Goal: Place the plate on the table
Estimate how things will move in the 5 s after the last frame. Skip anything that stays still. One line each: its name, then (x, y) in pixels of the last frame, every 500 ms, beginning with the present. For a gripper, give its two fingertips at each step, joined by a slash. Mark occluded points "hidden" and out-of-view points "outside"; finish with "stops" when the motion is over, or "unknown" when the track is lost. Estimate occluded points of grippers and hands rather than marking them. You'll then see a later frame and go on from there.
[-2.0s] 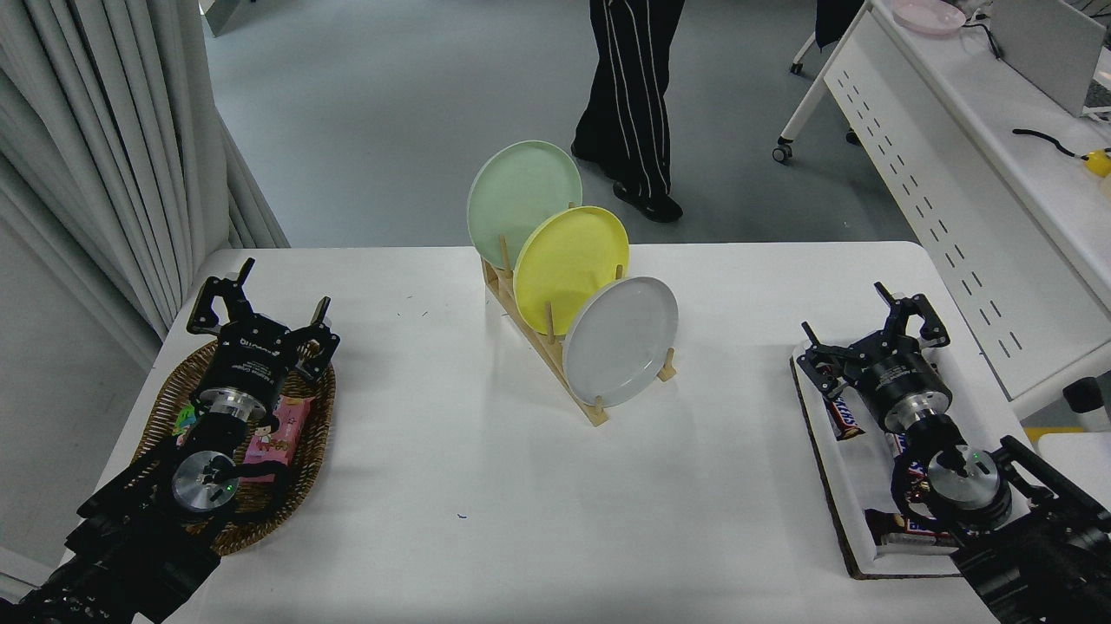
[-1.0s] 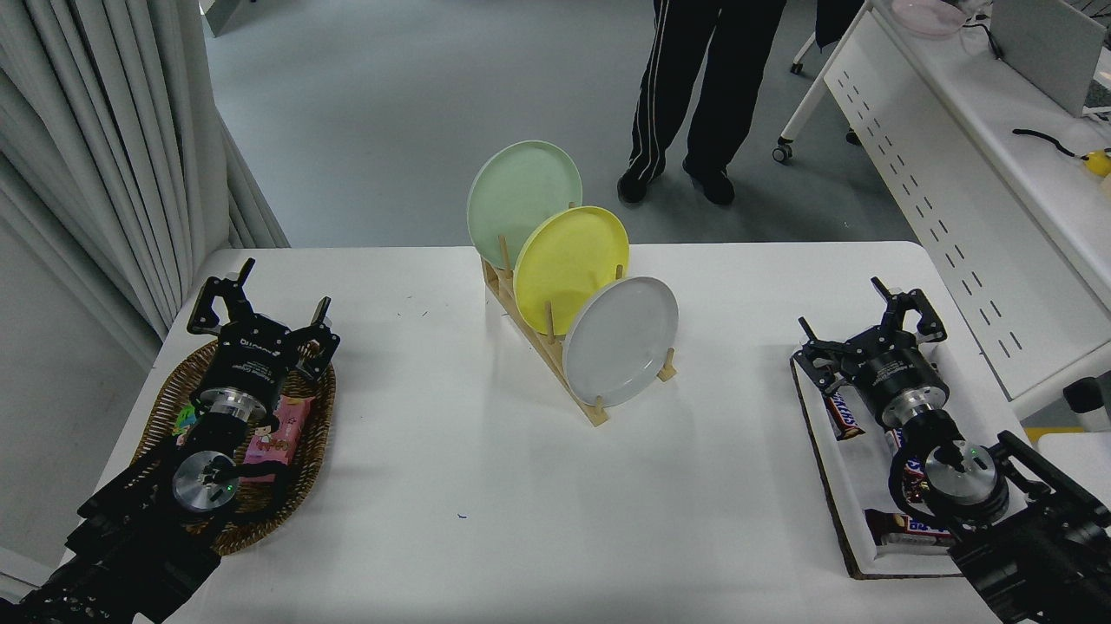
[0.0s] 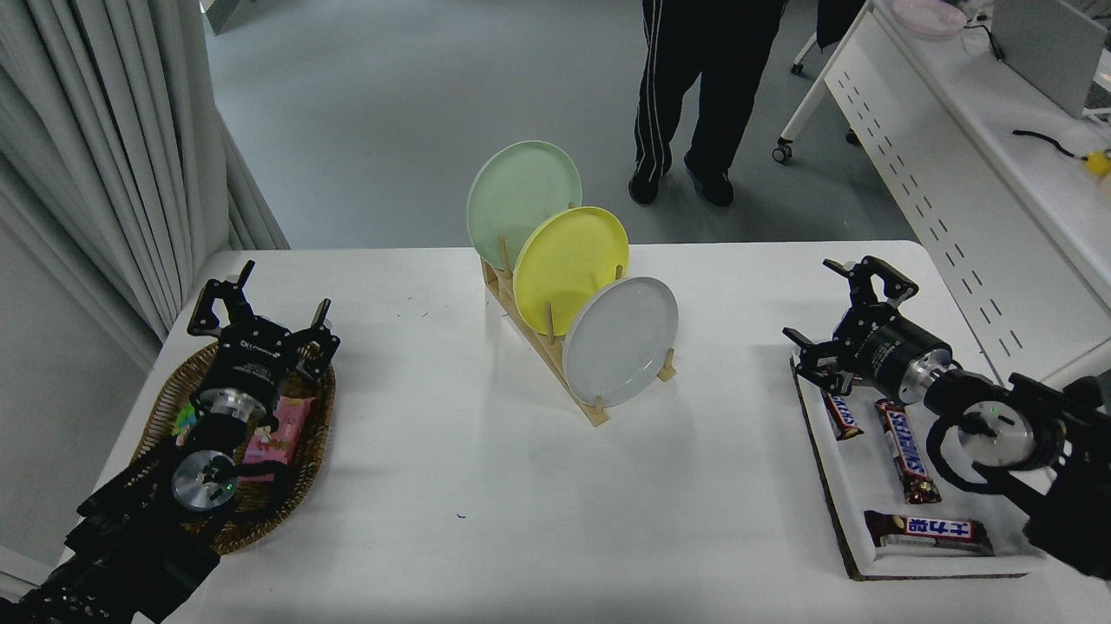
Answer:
right gripper: (783, 329)/(825, 262) (848, 364)/(854, 287) (879, 396)/(867, 316) (833, 384)/(825, 299) (765, 336)/(762, 250) (680, 331)/(669, 250) (651, 316)/(631, 242) (633, 315)/(615, 251) (622, 308)/(607, 259) (608, 300)/(600, 269) (607, 294)/(601, 271)

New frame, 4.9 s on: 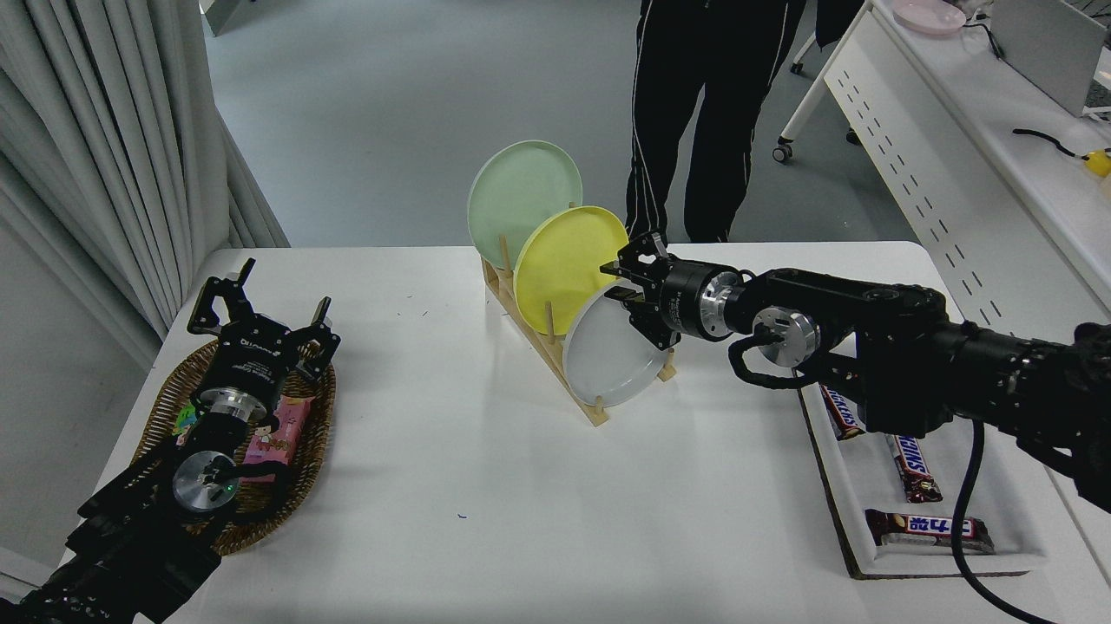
grey plate: (620, 341) (620, 341) (620, 341) (616, 341) (621, 335) (601, 223) (577, 243) (585, 372) (564, 480) (554, 509) (552, 527)
right gripper: (606, 295)/(599, 269) (609, 293)/(606, 277) (611, 291)/(608, 279) (611, 288)/(608, 279) (616, 274)/(613, 267) (616, 151)/(616, 142) (602, 165)/(606, 155) (615, 301)/(619, 295) (609, 413)/(616, 418) (608, 452)/(615, 459) (606, 478)/(613, 485)

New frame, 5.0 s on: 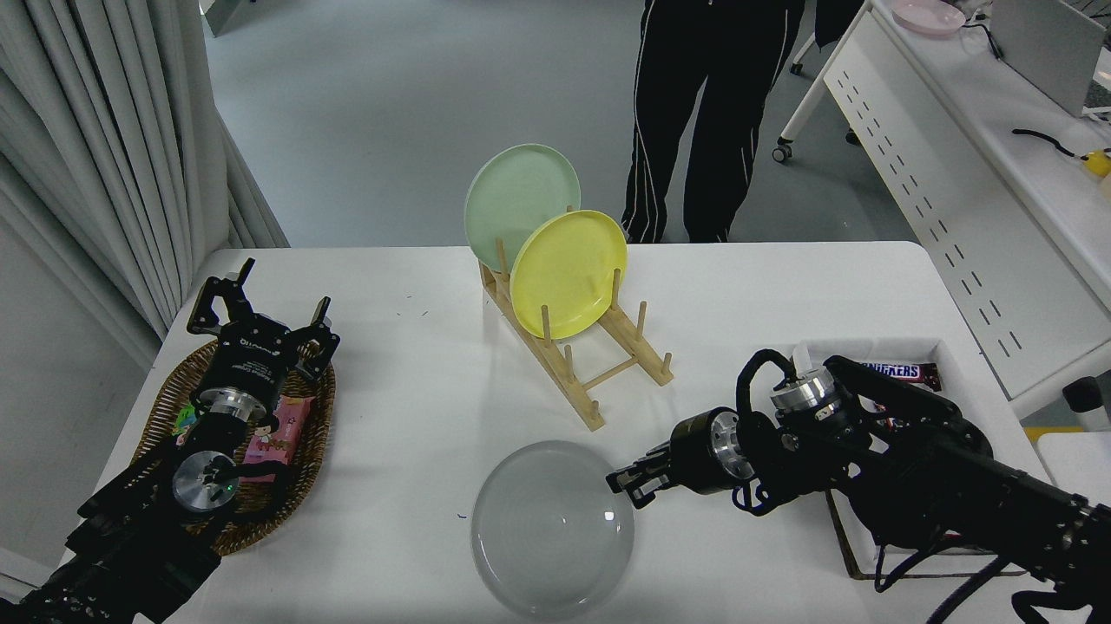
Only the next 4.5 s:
grey plate: (552, 527) (560, 528) (566, 529) (569, 529) (568, 532) (573, 541) stops
right gripper: (606, 478)/(613, 485) (614, 481)/(620, 489) (620, 483)/(626, 491) (623, 484)/(630, 492) (609, 489)/(627, 487) (594, 467)/(628, 453) (585, 376)/(632, 327) (644, 249)/(692, 165) (719, 267)/(774, 194) (757, 292)/(818, 233)

